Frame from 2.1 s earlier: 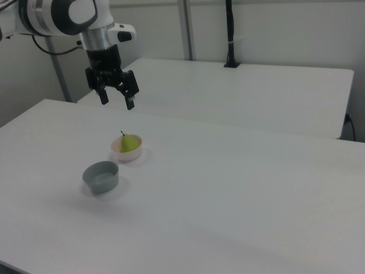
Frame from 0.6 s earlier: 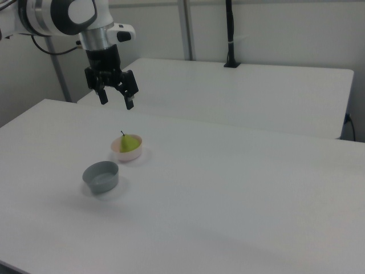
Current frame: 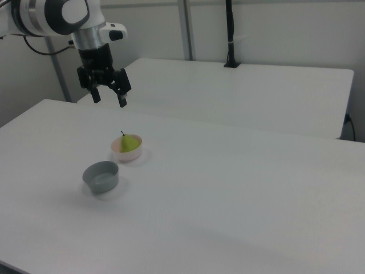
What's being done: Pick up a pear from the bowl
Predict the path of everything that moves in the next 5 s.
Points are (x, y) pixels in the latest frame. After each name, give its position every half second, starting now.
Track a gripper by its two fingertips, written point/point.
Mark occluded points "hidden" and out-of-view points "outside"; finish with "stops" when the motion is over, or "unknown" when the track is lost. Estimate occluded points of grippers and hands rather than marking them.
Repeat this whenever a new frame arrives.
green pear: (129, 144) (129, 144) (129, 144) (129, 144) (129, 144) (129, 144) (129, 145) (129, 145) (128, 145) (127, 145) (126, 137)
gripper: (124, 106)/(100, 102) (123, 105)/(100, 102) (127, 109)/(104, 107) (131, 120)/(108, 118) (136, 132)/(115, 130) (136, 141)/(116, 140) (138, 143)/(118, 142) (137, 146)/(117, 145) (136, 147)/(117, 146) (136, 147)/(120, 147) (135, 142)/(120, 142)

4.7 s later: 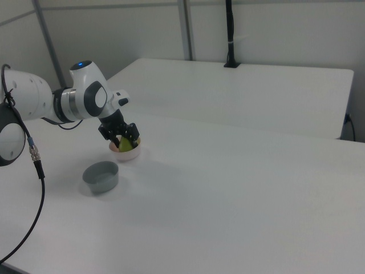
green pear: (127, 145) (126, 131) (131, 120) (141, 113) (175, 121) (181, 136) (187, 150) (191, 160) stops
gripper: (136, 147)/(120, 147) (133, 133)/(118, 133) (124, 114)/(107, 114) (150, 115)/(133, 115) (185, 124)/(166, 124) (190, 139)/(172, 138) (197, 155)/(178, 155) (200, 160)/(182, 160) (202, 159)/(180, 159) (204, 145)/(180, 146) (195, 124)/(171, 125)

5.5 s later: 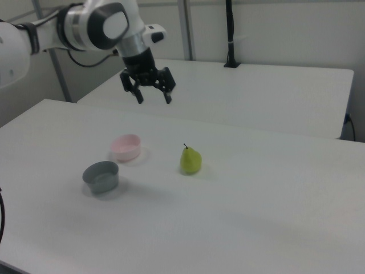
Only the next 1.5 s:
gripper: (168, 102)/(142, 102) (142, 98)/(117, 97) (128, 105)/(105, 102) (130, 108)/(106, 105)

